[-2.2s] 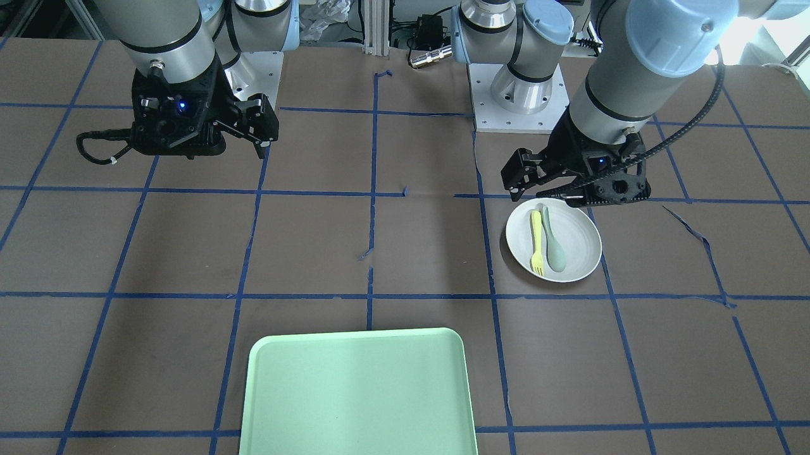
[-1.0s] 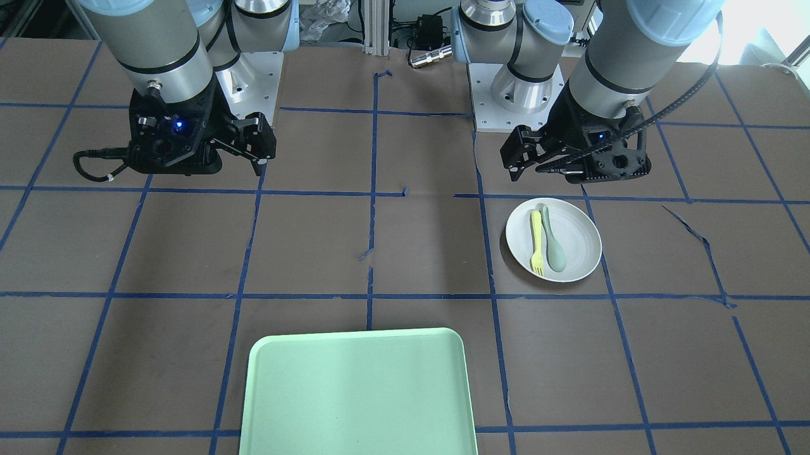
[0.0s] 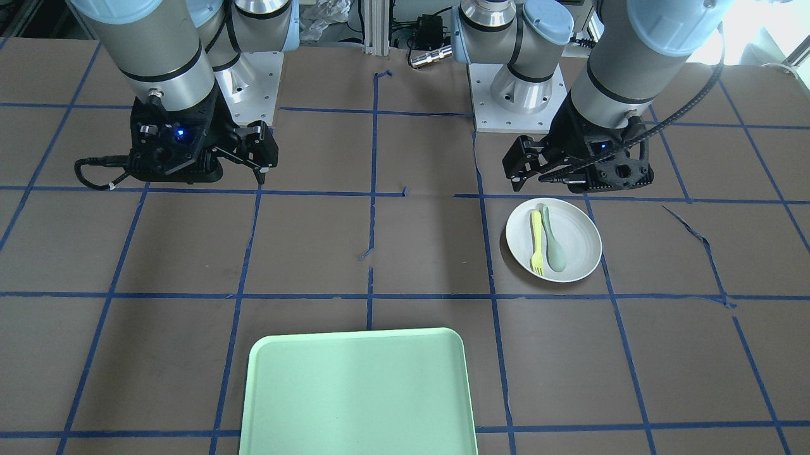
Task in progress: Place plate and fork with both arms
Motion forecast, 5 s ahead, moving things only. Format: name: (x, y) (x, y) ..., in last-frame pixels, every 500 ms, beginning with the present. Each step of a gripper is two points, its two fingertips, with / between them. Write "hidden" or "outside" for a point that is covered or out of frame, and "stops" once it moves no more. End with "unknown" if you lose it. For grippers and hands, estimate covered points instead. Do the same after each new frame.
white round plate: (553, 240) (553, 240) (553, 240) (553, 240) (553, 240) (557, 246) (563, 253) (558, 266) (491, 316) (439, 353) (392, 386)
yellow plastic fork: (537, 243) (537, 243) (537, 243) (537, 243) (537, 243) (542, 250) (548, 259) (542, 274) (472, 325) (421, 361) (375, 392)
pale green spoon: (553, 241) (553, 241) (553, 241) (553, 241) (553, 241) (557, 245) (561, 252) (555, 265) (489, 313) (440, 349) (395, 382)
robot's left gripper: (573, 181)/(517, 187) (610, 202)/(557, 207) (658, 231)/(613, 235) (622, 237)/(586, 239) (606, 240)/(576, 239) (599, 245)/(593, 244) (608, 246)/(606, 246) (611, 256)/(609, 256) (546, 301)/(545, 301) (471, 365)/(469, 365) (434, 390)/(432, 390)
robot's right gripper: (261, 180)/(196, 179) (261, 183)/(198, 182) (263, 190)/(202, 189) (265, 193)/(205, 192) stops

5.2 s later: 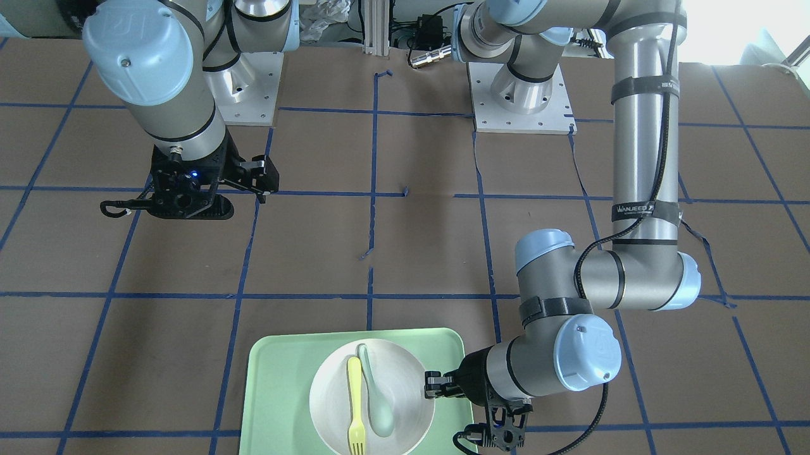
robot's left gripper: (430, 392)/(428, 392) (421, 390)/(419, 390) (437, 395)/(406, 391) (516, 360)/(465, 359) (549, 275)/(496, 276) (569, 248)/(515, 251) (563, 243)/(509, 244) (556, 239)/(504, 240) stops
robot's right gripper: (261, 198)/(202, 197) (263, 200)/(204, 199) (263, 208)/(204, 208) (269, 262)/(210, 260) (306, 316)/(251, 317) (332, 352)/(296, 358) (340, 368)/(315, 373) (346, 382)/(324, 388) (345, 385)/(328, 389) (350, 383)/(333, 387) (352, 383)/(334, 387)

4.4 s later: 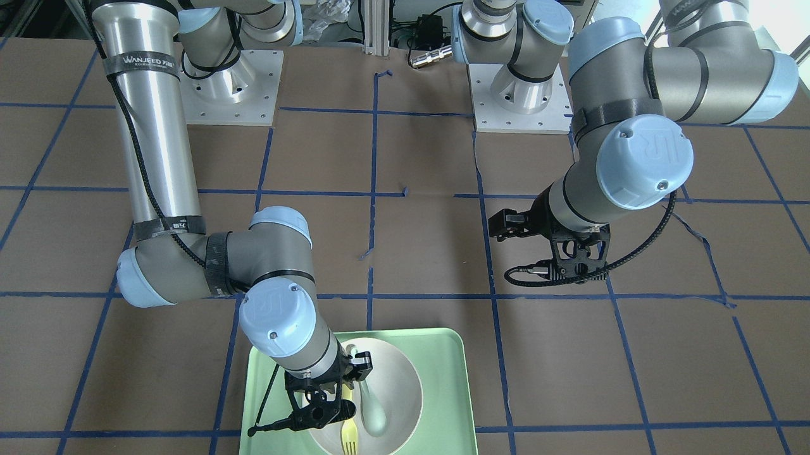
yellow plastic fork: (347, 406) (346, 407) (346, 408) (346, 409) (322, 412) (297, 415) (290, 415) stops
robot's left gripper: (553, 235)/(501, 236) (553, 235)/(501, 236) (553, 235)/(501, 236) (555, 235)/(503, 236) (555, 235)/(503, 236) (554, 236)/(502, 236) (553, 237)/(501, 238) (551, 237)/(500, 238) (555, 239)/(503, 240) (568, 232)/(513, 234) (568, 225)/(512, 227)
robot's right gripper: (349, 384)/(332, 388) (352, 383)/(334, 387) (351, 383)/(335, 387) (347, 383)/(335, 386) (347, 381)/(335, 383) (307, 392)/(294, 394) (295, 396)/(283, 397) (290, 392)/(276, 393) (285, 362)/(233, 365) (260, 278)/(196, 279) (266, 200)/(201, 199)

